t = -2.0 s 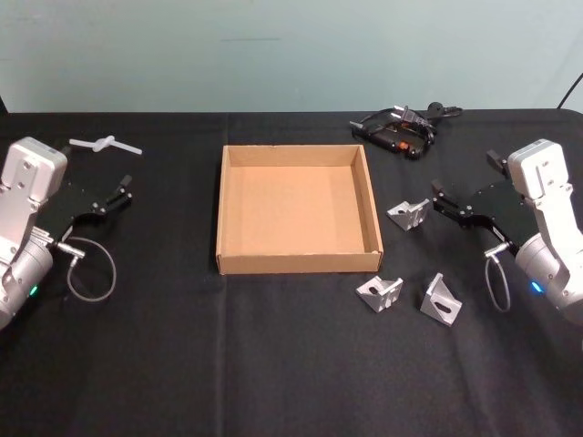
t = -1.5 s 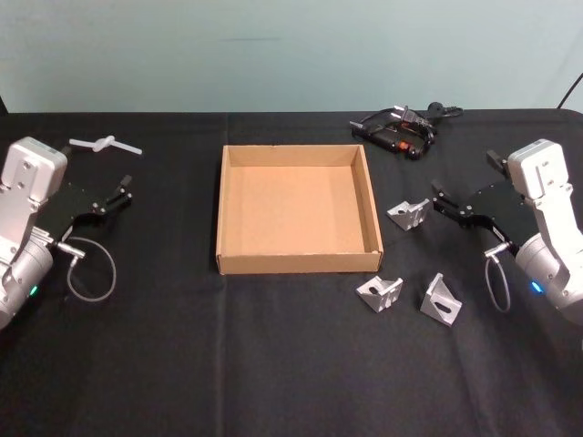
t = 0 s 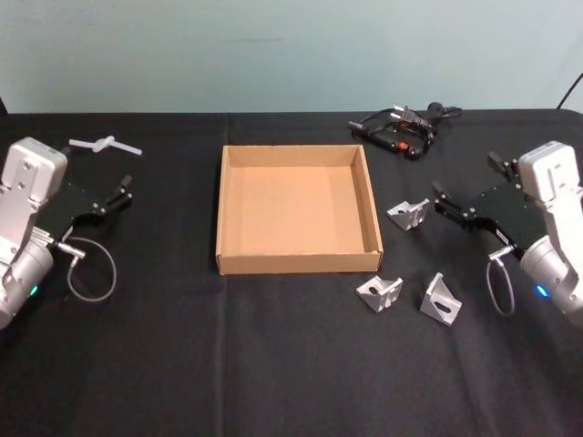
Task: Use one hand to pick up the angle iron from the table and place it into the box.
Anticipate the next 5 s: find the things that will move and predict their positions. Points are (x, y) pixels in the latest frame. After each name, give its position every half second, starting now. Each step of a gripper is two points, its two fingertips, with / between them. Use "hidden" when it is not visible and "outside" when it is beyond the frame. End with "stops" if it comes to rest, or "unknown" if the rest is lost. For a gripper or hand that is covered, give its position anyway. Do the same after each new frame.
silver angle bracket: (409, 215) (409, 215) (409, 215) (409, 215) (409, 215) (409, 215) (409, 215) (401, 191) (394, 167) (378, 152) (350, 150)
robot's right gripper: (438, 188)/(490, 160) (424, 206)/(473, 182) (405, 224)/(449, 202) (396, 218)/(438, 195) (388, 213)/(428, 191) (388, 212)/(428, 190) (395, 207)/(419, 194) (397, 203)/(415, 193) (389, 167)/(408, 155) (358, 138)/(378, 124) (320, 140)/(339, 127)

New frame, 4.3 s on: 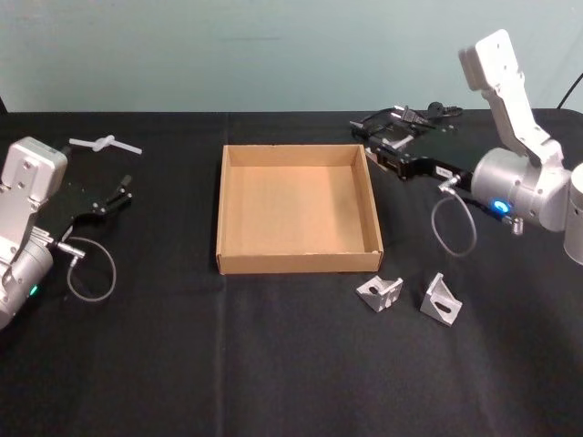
silver angle bracket: (389, 153) (361, 151) (333, 148) (318, 150) (314, 154) (317, 165) (329, 187) (332, 191) stops
robot's right gripper: (374, 144)/(394, 131) (335, 139)/(354, 126) (305, 141)/(323, 127) (305, 145)/(323, 131) (296, 153)/(313, 139) (291, 156)/(317, 135) (286, 161)/(324, 131) (290, 167)/(330, 134) (318, 188)/(360, 153) (342, 229)/(382, 193) (361, 267)/(400, 232)

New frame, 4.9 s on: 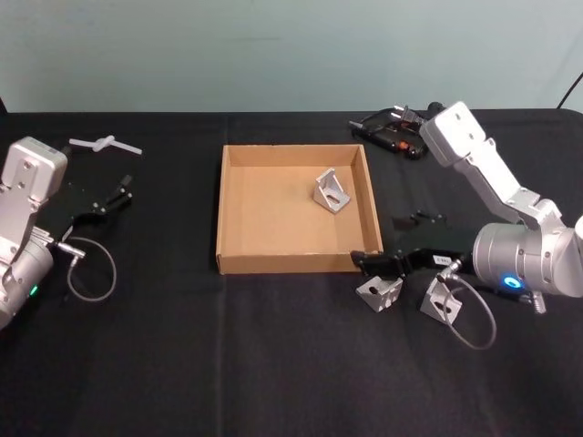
silver angle bracket: (380, 293) (380, 293) (380, 293) (380, 293) (380, 293) (380, 293) (380, 293) (380, 293) (377, 287) (369, 271) (338, 223)
robot's right gripper: (357, 261)/(396, 226) (370, 281)/(410, 245) (368, 296)/(407, 259) (362, 304)/(400, 267) (362, 305)/(400, 268) (363, 305)/(402, 268) (366, 301)/(397, 271) (373, 294)/(391, 278) (373, 293)/(390, 276) (363, 274)/(380, 255) (335, 222)/(353, 203)

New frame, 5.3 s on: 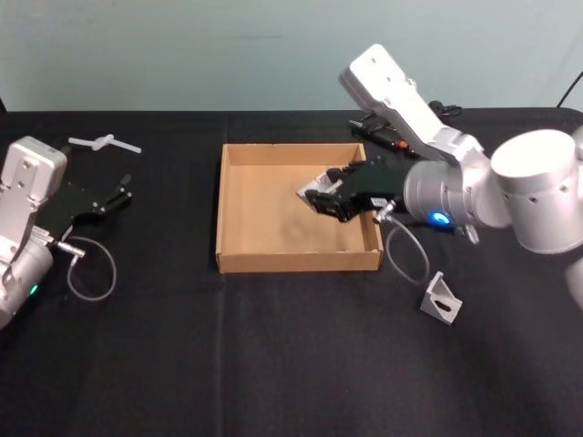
silver angle bracket: (320, 194) (298, 177) (287, 175) (284, 180) (282, 191) stops
robot's right gripper: (312, 196)/(329, 179) (292, 181)/(308, 165) (279, 178)/(295, 163) (279, 178)/(295, 163) (272, 186)/(303, 156) (270, 188)/(306, 154) (282, 192)/(317, 158) (299, 215)/(334, 177) (332, 241)/(369, 203) (356, 278)/(392, 239) (376, 284)/(413, 246)

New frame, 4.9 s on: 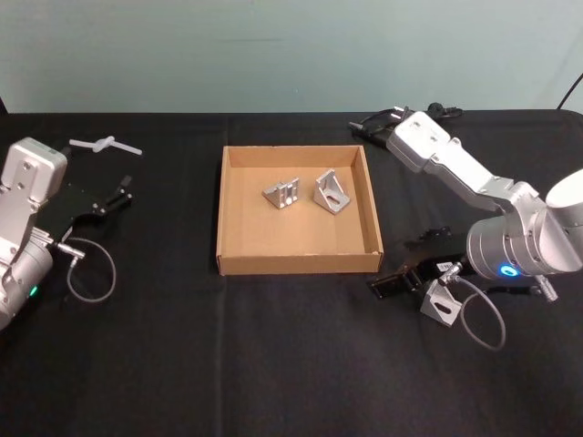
robot's right gripper: (373, 286)/(410, 248) (373, 263)/(413, 227) (377, 257)/(419, 221) (383, 263)/(426, 229) (371, 243)/(414, 211) (370, 241)/(408, 207) (372, 252)/(404, 214) (384, 259)/(413, 220) (392, 266)/(421, 227) (405, 275)/(438, 237) (413, 281)/(446, 245)

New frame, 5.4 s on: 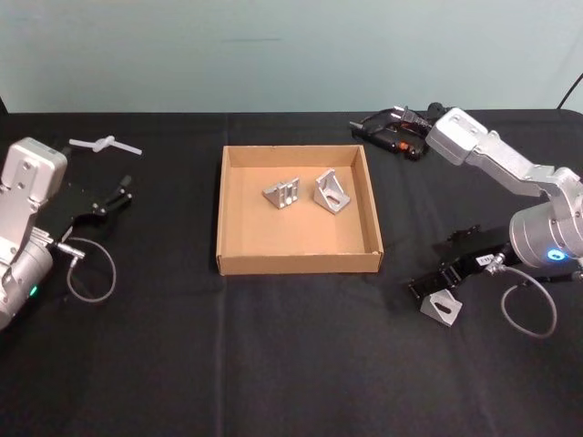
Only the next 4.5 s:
silver angle bracket: (441, 300) (441, 300) (441, 300) (441, 300) (441, 300) (441, 300) (442, 298) (434, 272) (424, 240) (396, 206)
robot's right gripper: (407, 289)/(437, 251) (407, 295)/(436, 257) (411, 301)/(440, 263) (412, 306)/(442, 269) (413, 309)/(443, 271) (416, 304)/(439, 275) (421, 297)/(435, 280) (416, 277)/(431, 260) (408, 236)/(423, 218) (378, 203)/(393, 185)

